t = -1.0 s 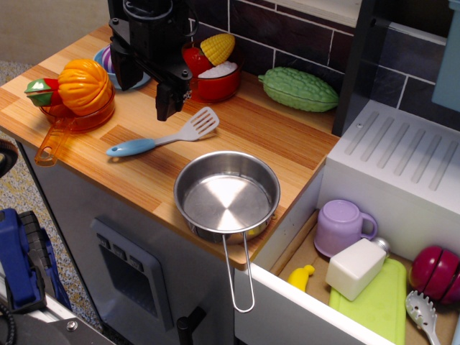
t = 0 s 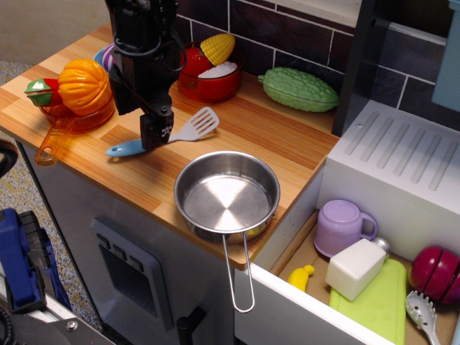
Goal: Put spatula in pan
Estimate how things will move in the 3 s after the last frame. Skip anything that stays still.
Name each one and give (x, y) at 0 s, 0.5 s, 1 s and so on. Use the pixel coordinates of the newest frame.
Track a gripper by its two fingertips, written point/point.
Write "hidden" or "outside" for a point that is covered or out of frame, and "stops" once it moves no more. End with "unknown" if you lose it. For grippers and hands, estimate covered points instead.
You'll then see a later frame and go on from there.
grey spatula with blue handle: (167, 136) (167, 136) (167, 136) (167, 130) (182, 117) (200, 110) (227, 129)
black robot gripper: (125, 113)/(150, 149) (119, 127)/(142, 160) (119, 140)/(136, 162) (124, 143)/(137, 158) (138, 133)/(153, 149) (155, 130)/(176, 145) (185, 155)/(211, 168)

